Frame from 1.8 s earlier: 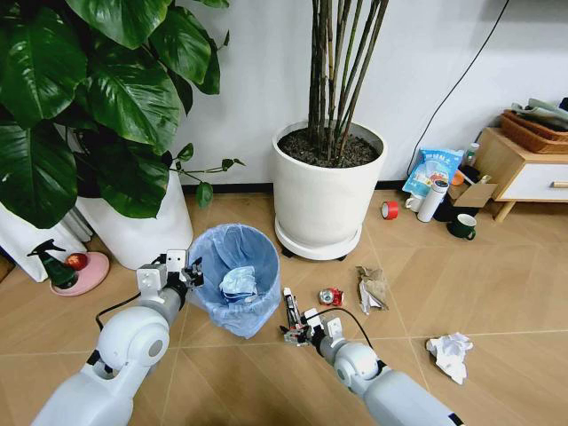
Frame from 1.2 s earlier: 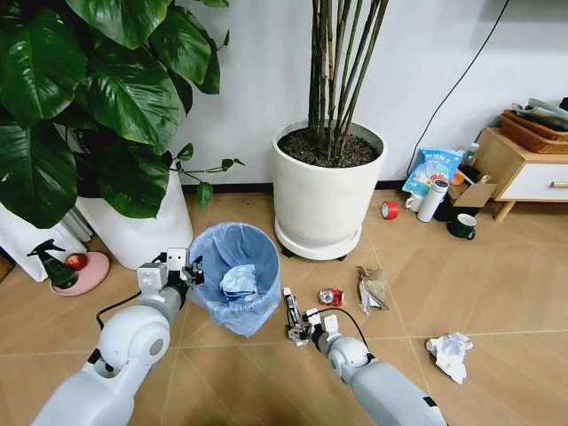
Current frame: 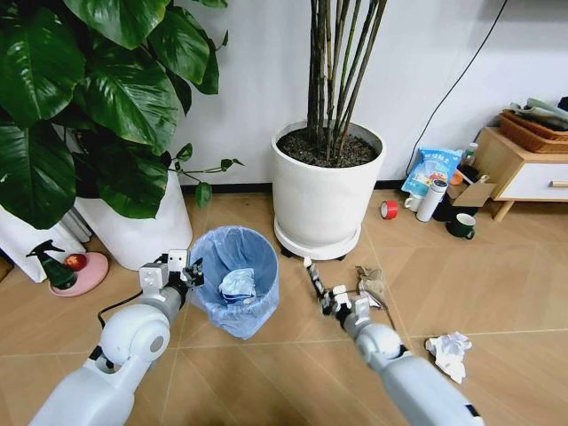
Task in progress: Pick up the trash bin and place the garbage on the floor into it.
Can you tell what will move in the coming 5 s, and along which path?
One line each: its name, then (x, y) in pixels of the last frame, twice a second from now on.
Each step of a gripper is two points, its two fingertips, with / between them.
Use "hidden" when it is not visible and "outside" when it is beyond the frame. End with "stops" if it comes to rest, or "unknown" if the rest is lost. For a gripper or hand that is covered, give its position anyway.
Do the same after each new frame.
trash bin with blue liner: (234, 280) (242, 285) (262, 277) (258, 275) (245, 274) (239, 277) (241, 278) (243, 276) (243, 274) stops
flattened bottle with white cap: (318, 287) (327, 210) (258, 212) (263, 273) (248, 286) (243, 288) (247, 289) (249, 288) (250, 286) stops
light blue face mask: (238, 286) (245, 291) (265, 282) (262, 278) (249, 274) (243, 276) (247, 276) (250, 275) (250, 272) stops
robot's left gripper: (200, 261)/(200, 261) (213, 264)/(213, 264) (233, 256)/(233, 256) (229, 254)/(229, 254) (215, 255)/(215, 255) (208, 256)/(208, 256) (211, 256)/(211, 256) (212, 255)/(212, 255) (213, 253)/(213, 253) stops
robot's right gripper: (321, 289)/(319, 290) (323, 214)/(321, 215) (261, 225)/(258, 226) (271, 232)/(253, 243) (353, 234)/(327, 242) (375, 274)/(352, 280) (346, 278)/(331, 293) (329, 285)/(313, 299) (327, 288)/(313, 299) (324, 291)/(318, 296) (324, 291)/(319, 295)

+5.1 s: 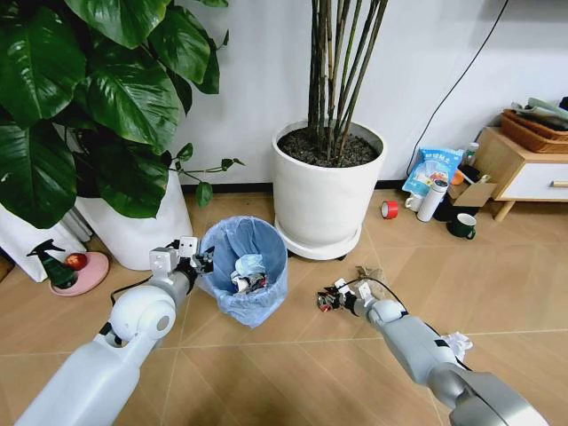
trash bin with blue liner: (243, 270) (242, 270) (249, 281) (258, 283) (260, 283) (252, 279) stops
flattened bottle with white cap: (249, 281) (248, 282) (253, 294) (261, 295) (263, 294) (255, 291) stops
crushed red can: (328, 300) (338, 282) (337, 232) (290, 262) (260, 278) stops
crumpled brown paper: (372, 289) (372, 289) (372, 289) (372, 289) (372, 289) (372, 289) (372, 289) (372, 289) (371, 289) (381, 280) (371, 246)
light blue face mask: (249, 268) (248, 268) (254, 280) hidden hidden hidden hidden hidden hidden hidden hidden
robot's left gripper: (213, 249)/(213, 249) (212, 250)/(212, 250) (219, 260)/(219, 260) (232, 262)/(232, 262) (234, 261)/(234, 261) (217, 260)/(217, 260) stops
robot's right gripper: (324, 289)/(320, 292) (333, 271)/(328, 274) (335, 217)/(329, 221) (272, 213)/(266, 219) (266, 231)/(250, 247) (348, 222)/(321, 231) (402, 277)/(377, 277) (388, 281)/(364, 281) (373, 287)/(357, 287) (369, 287)/(365, 287) (376, 261)/(376, 261)

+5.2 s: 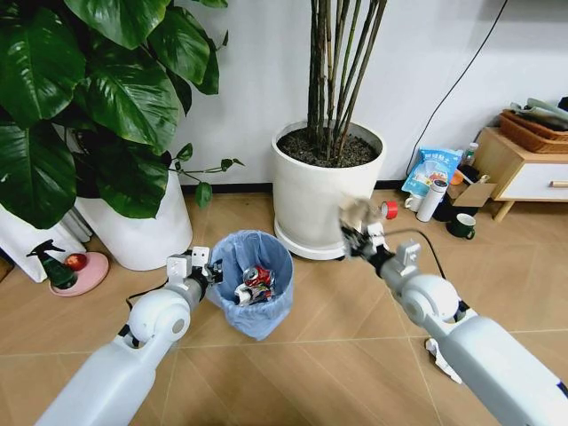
trash bin with blue liner: (251, 282) (266, 276) (268, 271) (268, 270) (268, 270) (266, 270) (261, 274) (255, 278) stops
flattened bottle with white cap: (254, 295) (268, 286) (270, 282) (270, 281) (270, 281) (269, 280) hidden hidden hidden hidden hidden
crushed red can: (257, 277) (272, 272) hidden hidden hidden hidden hidden hidden hidden hidden hidden
crumpled brown paper: (359, 226) (291, 216) (277, 242) (282, 243) (275, 256) (273, 265) (269, 270) (263, 275) stops
crumpled white paper: (449, 356) hidden hidden hidden (449, 356) (449, 356) (449, 356) (449, 356) (444, 359) (432, 358) (421, 358)
robot's left gripper: (220, 262)/(220, 262) (238, 253)/(238, 253) (239, 249)/(239, 249) (239, 248)/(239, 248) (238, 249)/(238, 249) (237, 248)/(237, 248) (231, 254)/(231, 254) (224, 258)/(224, 258) (225, 259)/(226, 259) (226, 259)/(226, 259) (230, 258)/(230, 258)
robot's right gripper: (356, 238)/(356, 238) (270, 220)/(270, 220) (269, 230)/(257, 239) (281, 229)/(255, 247) (274, 242)/(250, 258) (288, 230)/(266, 251) (318, 196)/(288, 211) (374, 220)/(341, 230) (427, 258)/(392, 264) (451, 290)/(417, 290) (443, 347)/(412, 340)

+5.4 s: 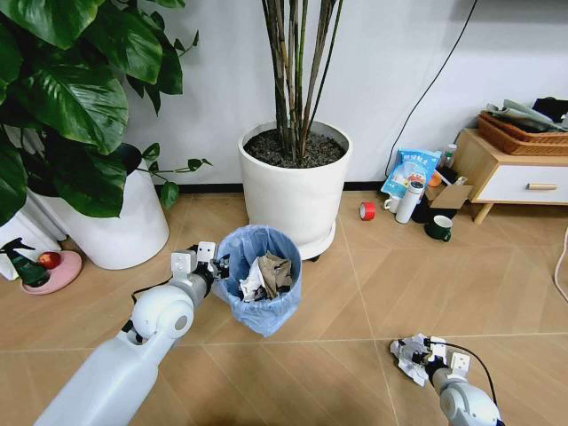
crumpled white paper: (412, 358) (412, 357) (417, 345) (396, 261) (321, 227) (268, 250) (260, 274) (252, 270) (244, 268) (242, 274) (240, 274)
robot's right gripper: (429, 348)/(400, 341) (420, 349)/(406, 345) (414, 340)/(414, 339) (406, 239)/(406, 239) (307, 211)/(307, 211) (268, 236)/(260, 241) (276, 232)/(254, 246) (311, 216)/(282, 231) (396, 221)/(361, 229) (406, 239)/(369, 247) (402, 240)/(365, 249)

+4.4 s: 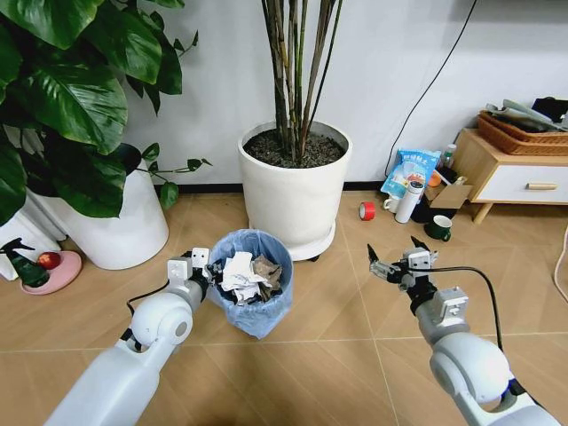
trash bin with blue liner: (250, 281) (249, 281) (250, 282) (249, 286) (247, 297) (245, 307) (243, 312) (241, 316) stops
crumpled brown paper: (258, 279) (258, 278) (259, 279) (258, 283) (255, 293) (252, 303) (249, 308) (247, 312) stops
crumpled white paper: (242, 274) (240, 273) (241, 274) (241, 278) (239, 288) (237, 297) (235, 302) (232, 307) (229, 311) stops
robot's left gripper: (220, 261)/(220, 261) (218, 261)/(218, 261) (218, 262)/(219, 262) (217, 261)/(217, 261) (214, 280)/(214, 280) (212, 291)/(212, 291) (210, 298)/(210, 298) (205, 301)/(212, 299) (190, 288)/(215, 284) (166, 238)/(202, 235) (116, 266)/(159, 266)
robot's right gripper: (408, 238)/(370, 246) (403, 240)/(365, 249) (403, 241)/(365, 250) (403, 241)/(366, 250) (417, 237)/(379, 243) (420, 239)/(382, 245) (421, 239)/(383, 244) (421, 238)/(383, 244) (422, 235)/(384, 241) (430, 231)/(390, 236) (463, 249)/(420, 249)

